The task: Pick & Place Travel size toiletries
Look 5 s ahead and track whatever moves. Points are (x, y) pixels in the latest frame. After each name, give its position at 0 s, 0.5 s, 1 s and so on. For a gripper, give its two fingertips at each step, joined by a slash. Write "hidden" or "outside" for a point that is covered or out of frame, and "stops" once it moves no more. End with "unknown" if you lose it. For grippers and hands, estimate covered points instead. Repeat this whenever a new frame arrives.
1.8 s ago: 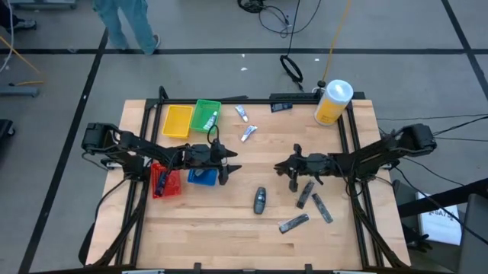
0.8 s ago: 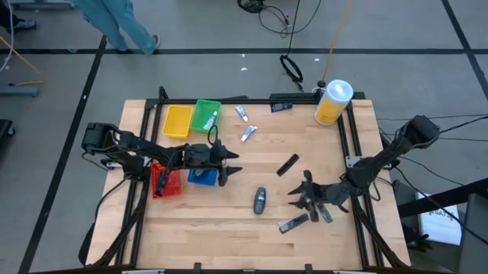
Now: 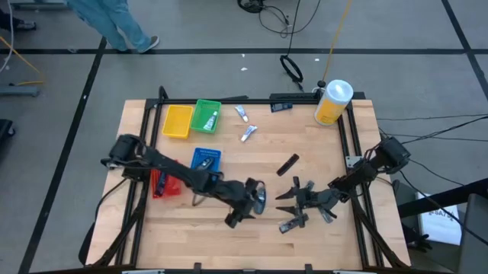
dark gray oval bottle: (260, 200) hidden (258, 200) hidden (222, 178) hidden hidden hidden hidden (210, 170) (210, 170)
robot's left gripper: (263, 204)/(256, 217) (265, 200)/(255, 214) (259, 187)/(258, 202) (248, 185)/(252, 198) (231, 178)/(235, 186) (203, 165)/(211, 172) (201, 164)/(211, 172) (200, 159)/(211, 169) (227, 176)/(231, 184) (234, 182)/(236, 189) (242, 172)/(243, 175)
robot's right gripper: (276, 208)/(275, 200) (276, 208)/(275, 200) (276, 208)/(275, 200) (276, 209)/(275, 200) (276, 208)/(275, 200) (276, 209)/(275, 200) (276, 209)/(275, 200) (276, 209)/(275, 201) (280, 199)/(281, 191) (297, 170)/(300, 165) (279, 171)/(280, 170)

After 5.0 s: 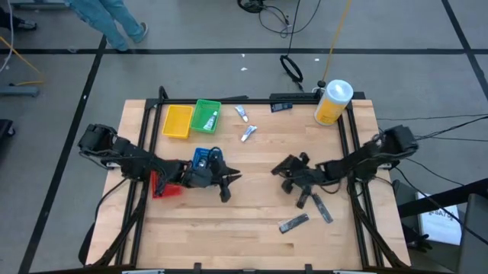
black comb: (283, 164) (257, 187) (258, 188) (260, 188) (260, 189) (259, 191) (262, 187) (263, 189) (264, 194) (268, 194) (271, 195)
robot's left gripper: (242, 172)/(243, 175) (242, 170)/(243, 171) (255, 184)/(255, 184) (257, 186)/(257, 186) (255, 188)/(255, 188) (255, 188)/(255, 188) (255, 189)/(255, 189) (256, 190)/(256, 191) (256, 191)/(257, 192) (257, 209)/(257, 210) (256, 189)/(256, 190)
robot's right gripper: (279, 171)/(280, 170) (257, 184)/(257, 182) (263, 192)/(262, 182) (263, 189)/(260, 180) (262, 188)/(260, 178) (266, 191)/(263, 181) (263, 186)/(260, 176) (261, 184)/(260, 174) (265, 190)/(262, 181) (270, 192)/(268, 183) (273, 199)/(272, 190)

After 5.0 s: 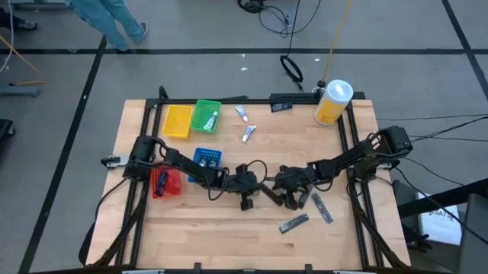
robot's left gripper: (256, 189)/(256, 189) (263, 200)/(263, 200) (267, 202)/(267, 202) (266, 201)/(266, 201) (266, 202)/(266, 202) (266, 201)/(266, 202) (264, 202)/(264, 202) (258, 185)/(258, 187) (256, 177)/(257, 186) (252, 181)/(252, 181) (202, 146)/(203, 147)
robot's right gripper: (273, 199)/(272, 191) (271, 197)/(273, 190) (268, 202)/(270, 195) (269, 203)/(270, 197) (268, 202)/(269, 196) (270, 207)/(271, 200) (272, 199)/(272, 198) (262, 184)/(262, 184) (260, 185)/(260, 184) (260, 186)/(260, 183) (256, 189)/(257, 176)

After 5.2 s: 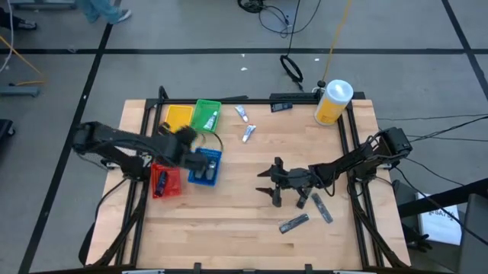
robot's left gripper: (181, 133)/(182, 133) (174, 126)/(174, 126) (175, 125)/(175, 125) (175, 122)/(183, 126) (182, 118)/(191, 124) (185, 123)/(194, 130) (185, 122)/(193, 130) (184, 123)/(193, 130) (184, 123)/(193, 130) (209, 140)/(213, 150) (225, 162)/(227, 174)
robot's right gripper: (256, 189)/(257, 177) (256, 190)/(257, 179) (256, 190)/(257, 179) (256, 190)/(257, 179) (256, 190)/(256, 179) (256, 190)/(257, 179) (256, 190)/(257, 179) (256, 190)/(257, 179) (256, 190)/(256, 179) (255, 190)/(255, 178) (259, 210)/(256, 197)

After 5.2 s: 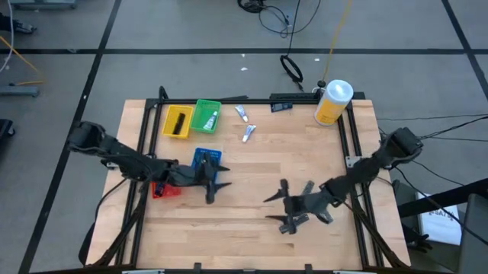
small white toothpaste tube: (249, 133) (249, 133) (249, 133) (250, 133) (254, 133) (255, 133) (254, 142) (252, 156) hidden hidden hidden
robot's left gripper: (231, 170)/(233, 183) (246, 161)/(251, 172) (244, 134)/(251, 141) (246, 134)/(250, 139) (256, 127)/(259, 134) (253, 127)/(257, 134) (252, 135)/(253, 139) (252, 156)/(252, 160) (225, 133)/(225, 133) (207, 117)/(207, 117) (212, 118)/(218, 124)
robot's right gripper: (266, 215)/(264, 201) (279, 195)/(282, 185) (269, 195)/(272, 186) (268, 197)/(271, 188) stops

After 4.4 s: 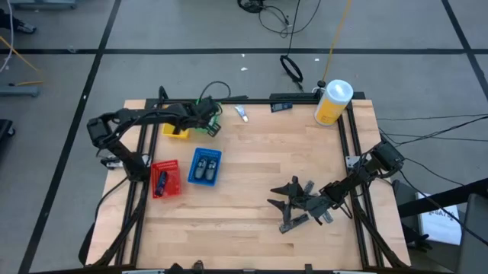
dark navy tube: (281, 107) (281, 107) (281, 107) (281, 107) (283, 117) (273, 159) (265, 191) (264, 193) (260, 195) (258, 198) (255, 201)
robot's left gripper: (206, 118)/(206, 118) (210, 117)/(215, 121) (230, 156)/(232, 164) (233, 160)/(235, 167) (231, 159)/(233, 166) (230, 160)/(233, 168) (231, 163)/(233, 170) (232, 162)/(234, 170) (233, 165)/(235, 173) (240, 195)/(238, 204) (257, 198)/(253, 212)
robot's right gripper: (267, 200)/(270, 191) (267, 200)/(270, 191) (269, 150)/(274, 143) (281, 108)/(282, 107) (284, 108)/(284, 108) (274, 157)/(274, 157) (254, 186)/(254, 182) (268, 194)/(261, 182) (265, 197)/(263, 190) (255, 199)/(254, 193) (257, 205)/(255, 199)

